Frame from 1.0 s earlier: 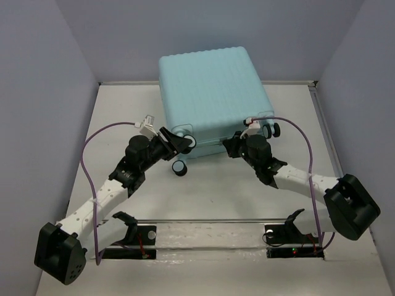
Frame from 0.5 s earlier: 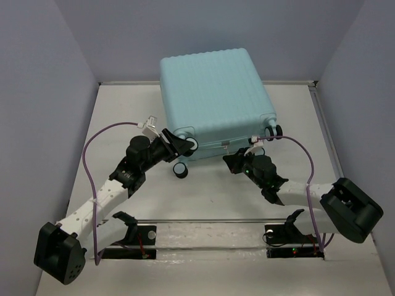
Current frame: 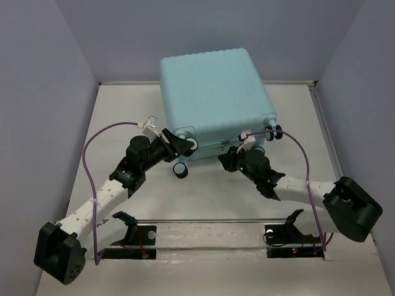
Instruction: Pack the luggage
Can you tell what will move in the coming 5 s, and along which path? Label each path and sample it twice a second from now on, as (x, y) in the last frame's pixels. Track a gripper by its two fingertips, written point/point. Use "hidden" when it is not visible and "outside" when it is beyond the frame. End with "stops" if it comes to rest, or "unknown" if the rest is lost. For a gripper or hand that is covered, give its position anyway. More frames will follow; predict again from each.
robot's left gripper: (187, 146)/(193, 143) (187, 146)/(193, 143) (187, 146)/(193, 143) (184, 140)/(190, 136) (192, 144)/(197, 139) (197, 146)/(202, 141) stops
robot's right gripper: (218, 155)/(222, 154) (222, 150)/(222, 150) (219, 152)/(219, 152) (148, 167)/(148, 167) (151, 170)/(151, 170) (187, 171)/(189, 170) (230, 150)/(240, 148) (221, 150)/(230, 148) (228, 147)/(229, 147) (227, 148)/(227, 148) (181, 158)/(181, 158)

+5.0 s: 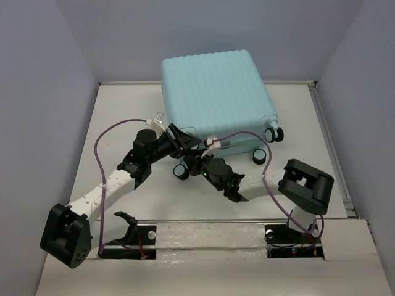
light blue hard-shell suitcase: (218, 108) (217, 112) (215, 115) (215, 115) (215, 113) (215, 113) (215, 113) (216, 113) (217, 114) stops
robot's left gripper: (196, 145)/(201, 140) (194, 139)/(198, 133) (189, 152)/(198, 146) (183, 149)/(193, 144) (171, 145)/(183, 140) (165, 161)/(172, 158) (171, 161)/(178, 159) (174, 157)/(174, 157) (170, 156)/(170, 156) (170, 150)/(172, 150) (112, 128)/(128, 120)
robot's right gripper: (181, 158)/(181, 158) (165, 157)/(169, 157) (176, 172)/(190, 165) (172, 164)/(189, 154) (174, 151)/(186, 146) (174, 151)/(186, 144) (174, 151)/(185, 144) (174, 151)/(185, 144) (186, 158)/(197, 151) (190, 164)/(201, 156) (161, 171)/(178, 154)

